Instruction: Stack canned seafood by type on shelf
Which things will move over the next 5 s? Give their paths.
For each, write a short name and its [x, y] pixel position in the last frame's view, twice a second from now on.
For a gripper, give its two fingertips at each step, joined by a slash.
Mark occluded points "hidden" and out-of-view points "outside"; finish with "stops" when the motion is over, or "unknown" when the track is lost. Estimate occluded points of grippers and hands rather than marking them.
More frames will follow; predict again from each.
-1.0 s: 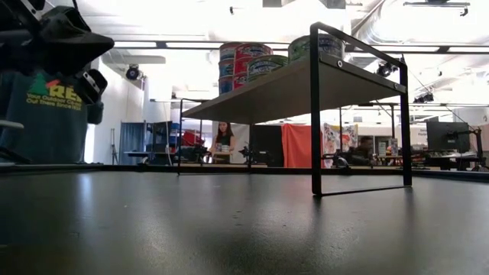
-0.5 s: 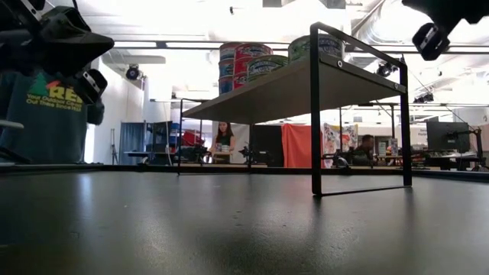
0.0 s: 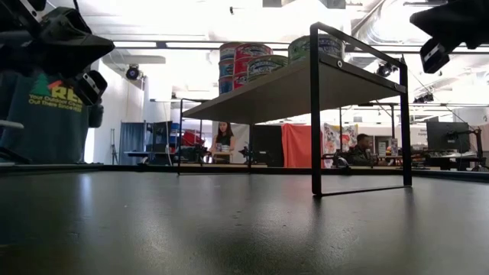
left gripper: [114, 47]/[112, 44] [114, 48]/[112, 44] [114, 49]/[112, 45] [114, 49]/[112, 45] [113, 47]/[112, 44] [113, 47]/[112, 44] [112, 50]/[110, 47] [118, 61]/[116, 57] stops
right gripper: [410, 21]/[412, 16] [401, 41]/[403, 37] [392, 62]/[394, 57] [394, 63]/[397, 59] stops

